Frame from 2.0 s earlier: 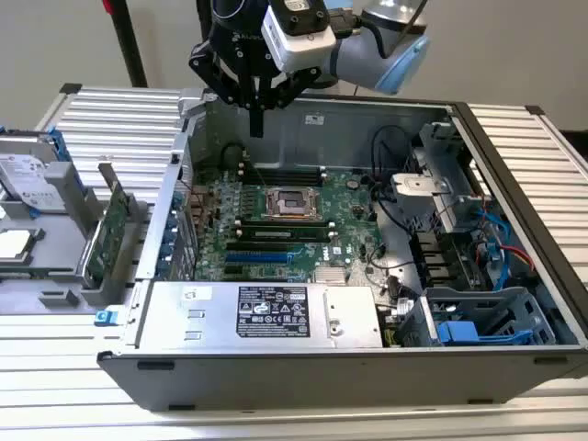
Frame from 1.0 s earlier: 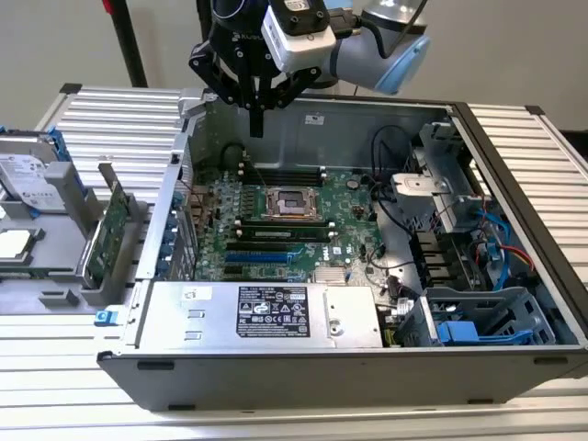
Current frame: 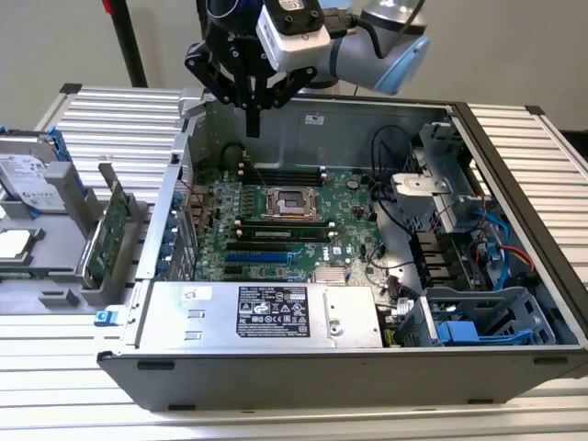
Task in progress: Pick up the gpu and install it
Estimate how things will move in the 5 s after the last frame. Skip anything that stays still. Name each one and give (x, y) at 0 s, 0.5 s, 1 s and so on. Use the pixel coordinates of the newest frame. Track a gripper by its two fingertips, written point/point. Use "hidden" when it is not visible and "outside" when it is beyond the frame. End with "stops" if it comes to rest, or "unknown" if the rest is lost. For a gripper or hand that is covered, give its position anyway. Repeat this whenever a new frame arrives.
gripper: (253, 133)/(253, 133) (249, 133)/(249, 133) (245, 133)/(245, 133) (239, 132)/(239, 132) (232, 132)/(232, 132) (227, 132)/(227, 132) (222, 132)/(222, 132) (217, 132)/(217, 132) (213, 132)/(213, 132) (208, 132)/(208, 132) (203, 131)/(203, 131)

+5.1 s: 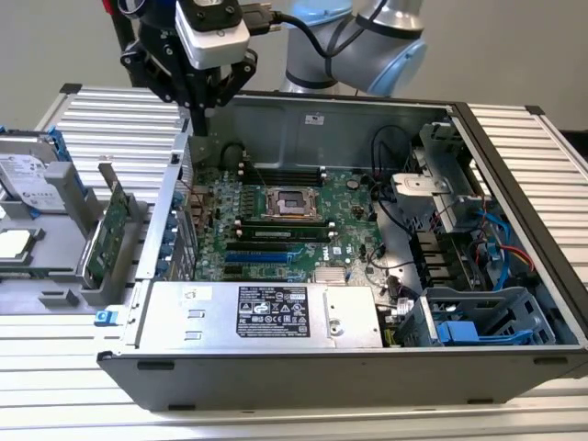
gripper: (202, 131)/(202, 131) (197, 131)/(197, 131) (193, 131)/(193, 131) (188, 131)/(188, 131) (183, 131)/(183, 131) (179, 130)/(179, 130) (173, 130)/(173, 130) (168, 130)/(168, 130) (163, 130)/(163, 130) (158, 129)/(158, 129) (153, 129)/(153, 129)

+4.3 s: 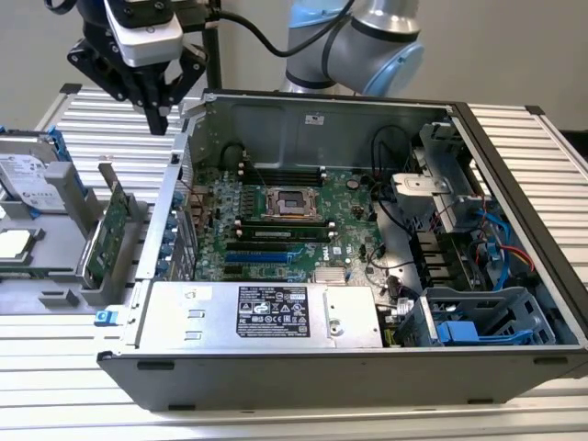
gripper: (160, 130)/(160, 130) (155, 129)/(155, 129) (150, 129)/(150, 129) (144, 129)/(144, 129) (139, 129)/(139, 129) (133, 129)/(133, 129) (128, 129)/(128, 129) (123, 130)/(123, 130) (119, 130)/(119, 130) (114, 131)/(114, 131) (108, 131)/(108, 131)

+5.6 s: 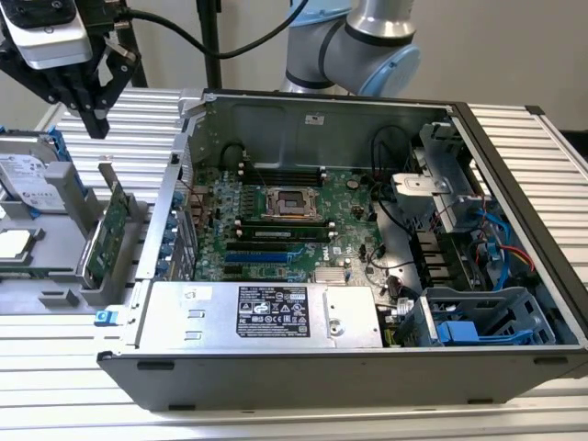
gripper: (102, 132)/(102, 132) (96, 132)/(96, 132) (89, 133)/(89, 133) (82, 133)/(82, 133) (76, 133)/(76, 133) (70, 134)/(70, 134) (64, 134)/(64, 134) (60, 133)/(60, 133) stops

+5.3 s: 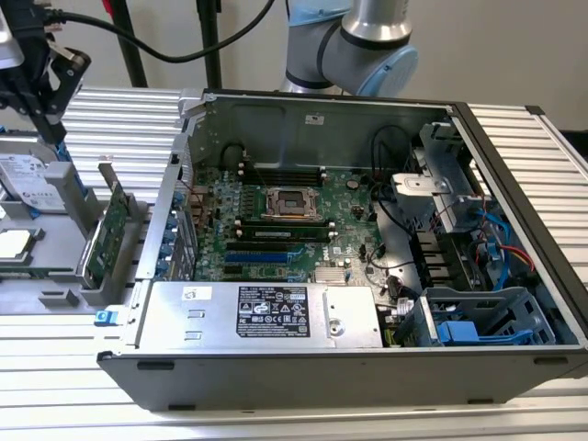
gripper: (56, 136)/(56, 136) (55, 137)/(55, 137) (54, 138)/(54, 138) (53, 139)/(53, 139) (51, 140)/(51, 140) (50, 142)/(50, 142) (49, 144)/(49, 144) (47, 148)/(47, 148) (45, 151)/(45, 151) (43, 154)/(43, 154) (41, 157)/(41, 157)

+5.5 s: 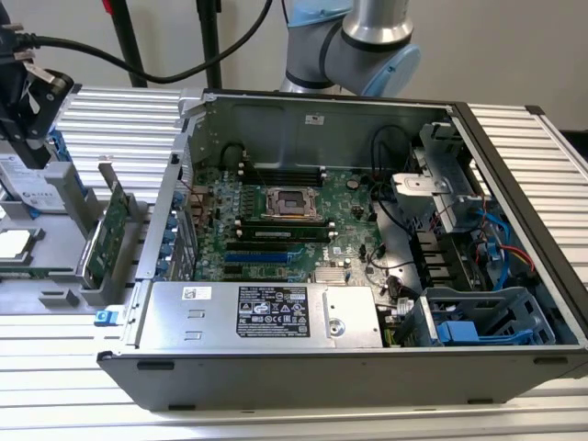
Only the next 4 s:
gripper: (39, 159)/(39, 159) (38, 161)/(38, 161) (38, 161)/(38, 161) (38, 162)/(38, 162) (38, 162)/(38, 162) (38, 162)/(38, 162) (77, 154)/outside stops

